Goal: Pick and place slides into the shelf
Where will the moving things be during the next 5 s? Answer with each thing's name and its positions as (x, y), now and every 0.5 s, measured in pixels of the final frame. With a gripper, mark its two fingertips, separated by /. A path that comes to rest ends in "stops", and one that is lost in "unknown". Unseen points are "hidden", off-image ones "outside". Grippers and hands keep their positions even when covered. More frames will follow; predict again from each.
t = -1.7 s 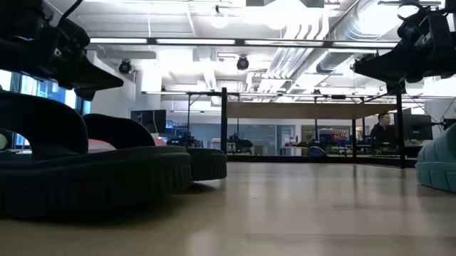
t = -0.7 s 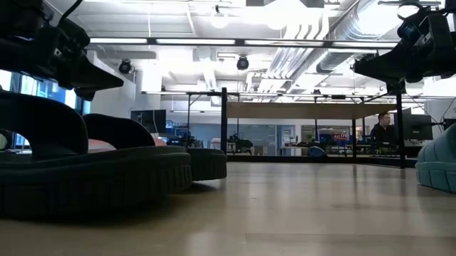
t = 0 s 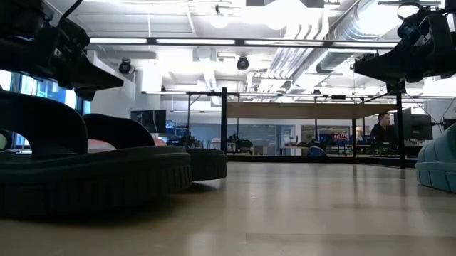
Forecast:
robot's left gripper: (123, 84)/(123, 84) (123, 84)/(123, 84) (126, 64)/(126, 64) (129, 60)/(129, 60) outside outside outside (153, 3)/(153, 3) outside outside outside
robot's right gripper: (354, 71)/(354, 71) (354, 71)/(354, 71) (354, 71)/(354, 71) (354, 70)/(354, 70) (354, 70)/(354, 70) (354, 59)/(354, 59) (358, 46)/(358, 46) (358, 46)/(358, 46) outside outside outside

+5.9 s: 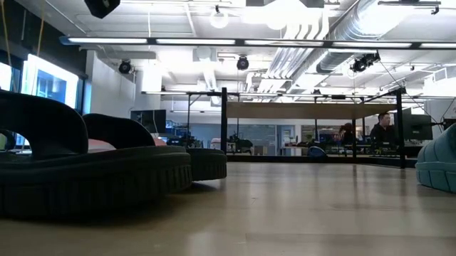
teal slide sandal: (440, 161) (440, 161) (440, 161) (440, 161) (440, 161) (440, 161) (440, 161) (437, 159) (362, 65) (280, 11) (276, 15)
robot's right gripper: outside outside outside outside outside outside outside outside (383, 40)/(383, 40) outside outside

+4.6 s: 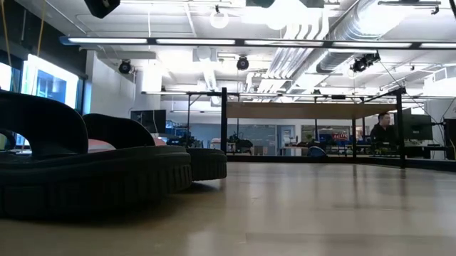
teal slide sandal: (264, 3) (276, 20) (277, 49) (284, 70) (290, 85) (288, 88) (289, 91) stops
robot's right gripper: outside (284, 7)/(284, 7) (274, 44)/(274, 44) (287, 66)/(287, 66) (284, 81)/(284, 81) (285, 83)/(285, 83) (285, 84)/(285, 84) (285, 85)/(285, 83) (285, 85)/(286, 82) (283, 86)/(284, 84) (280, 88)/(281, 86)

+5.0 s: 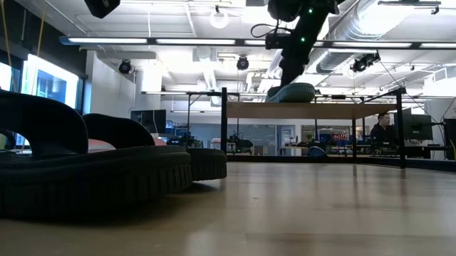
robot's right gripper: (280, 88)/(281, 86) (288, 65)/(288, 64) outside outside outside outside outside outside outside outside outside

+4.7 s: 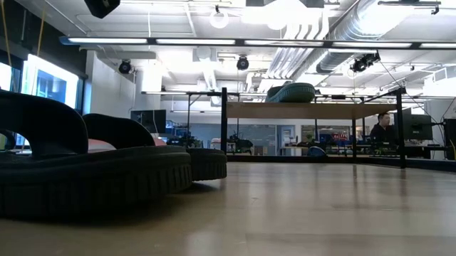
teal slide sandal: hidden hidden hidden (327, 23) (332, 42) (335, 69) (334, 83) (331, 91) stops
robot's right gripper: outside outside outside (324, 3)/(324, 3) (330, 34)/(330, 34) (328, 63)/(328, 63) (326, 75)/(326, 75) (323, 84)/(323, 84) (322, 86)/(322, 86) (321, 88)/(321, 88) (320, 89)/(320, 87)

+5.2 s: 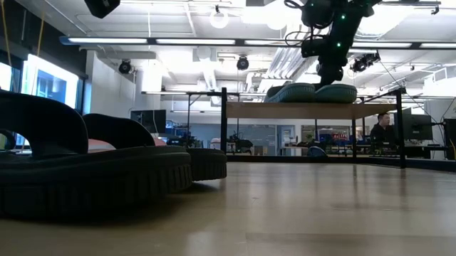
robot's left gripper: outside outside outside outside outside outside outside outside outside outside (123, 72)/(128, 76)
robot's right gripper: (320, 89)/(320, 87) (317, 90)/(318, 88) (317, 91)/(319, 88) (320, 85)/(322, 80) (331, 45)/(334, 49) outside outside outside outside outside outside

